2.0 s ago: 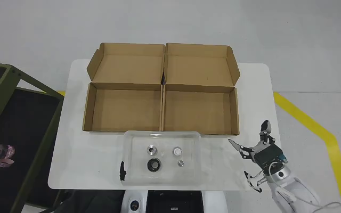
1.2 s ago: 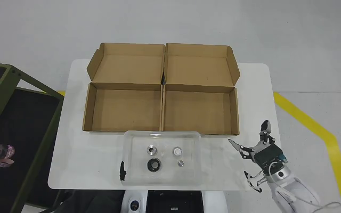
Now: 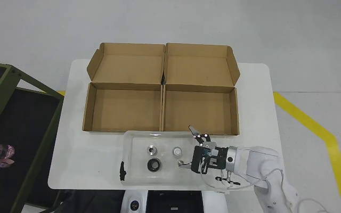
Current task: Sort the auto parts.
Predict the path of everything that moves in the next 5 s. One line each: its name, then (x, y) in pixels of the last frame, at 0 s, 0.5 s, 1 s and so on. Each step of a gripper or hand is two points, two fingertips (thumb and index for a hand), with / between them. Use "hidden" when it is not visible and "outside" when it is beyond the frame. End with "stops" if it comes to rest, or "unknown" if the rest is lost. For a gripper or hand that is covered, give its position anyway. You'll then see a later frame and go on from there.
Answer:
small white plastic bottle: (177, 152) (177, 152) (177, 152) (177, 152) (177, 152) (172, 151) (166, 146) (167, 135) (171, 122) (175, 110) (176, 104)
robot's right gripper: (180, 167)/(188, 127) (173, 174)/(176, 135) (172, 176)/(174, 138) (172, 166)/(174, 140) (173, 157)/(174, 145) (168, 157)/(169, 145) (160, 153)/(162, 139) (160, 138)/(164, 123) (168, 124)/(172, 109) (171, 112)/(176, 99) (173, 101)/(178, 90)

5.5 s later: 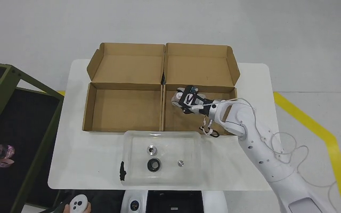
white handheld controller: (78, 205) (81, 203) (78, 205) (68, 212) hidden hidden hidden hidden hidden hidden hidden
robot's right gripper: (172, 101)/(177, 91) (172, 102)/(176, 93) (170, 107)/(182, 85) (169, 116)/(183, 82) (167, 146)/(177, 106) (165, 170)/(169, 130) (171, 177)/(171, 139) (177, 180)/(176, 143) (180, 179)/(177, 144) (178, 170)/(176, 153) (178, 167)/(177, 160)

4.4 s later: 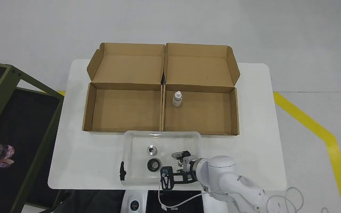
small silver-topped cylindrical part: (181, 163) (181, 163) (178, 162) (169, 154) (165, 145) (170, 130) (178, 118) (183, 111) hidden hidden hidden
human hand: outside outside outside outside outside outside outside outside (72, 211)/(91, 208) (74, 206)/(95, 202) (76, 205)/(95, 201)
robot's right gripper: (178, 171)/(176, 152) (178, 169)/(177, 158) (175, 165)/(174, 160) (165, 155)/(165, 149) (159, 148)/(160, 142) (168, 133)/(170, 126) (175, 120)/(177, 114) (181, 111)/(183, 106) (186, 107)/(188, 102) stops

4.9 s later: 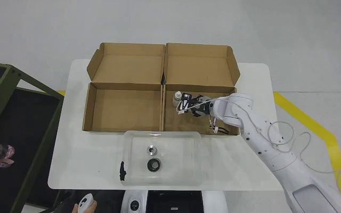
human hand: (76, 204)/(95, 201) (74, 208)/(94, 204) (72, 210)/(94, 206) outside outside outside outside outside outside outside outside
robot's right gripper: (186, 106)/(188, 102) (185, 109)/(187, 99) (185, 111)/(190, 95) (176, 127)/(180, 109) (158, 149)/(160, 129) (149, 161)/(149, 141) (149, 157)/(149, 140) (150, 155)/(150, 138) (150, 157)/(149, 140) (149, 157)/(149, 140) (148, 159)/(148, 144)

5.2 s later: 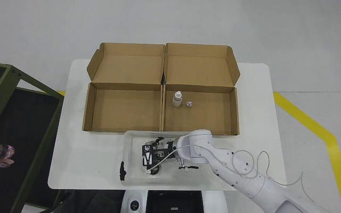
silver metal bushing: hidden (148, 146) (146, 141) (149, 130) (151, 121) (150, 117) (150, 116) (147, 106) (143, 99) hidden hidden
robot's right gripper: (148, 155)/(148, 144) (144, 155)/(144, 144) (141, 148)/(142, 136) (144, 135)/(147, 122) (143, 125)/(147, 113) (143, 121)/(146, 109) (143, 121)/(146, 109) (140, 111)/(144, 100) (137, 102)/(141, 92) (139, 99)/(143, 90) (139, 100)/(143, 91)

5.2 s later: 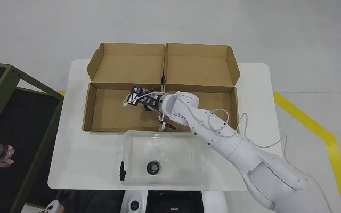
robot's right gripper: (139, 101)/(142, 92) (140, 103)/(144, 91) (132, 104)/(137, 87) (123, 122)/(126, 99) (128, 149)/(129, 120) (137, 167)/(137, 138) (144, 177)/(143, 148) (150, 180)/(148, 152) (151, 178)/(150, 152) (149, 173)/(148, 157) (143, 169)/(143, 152)

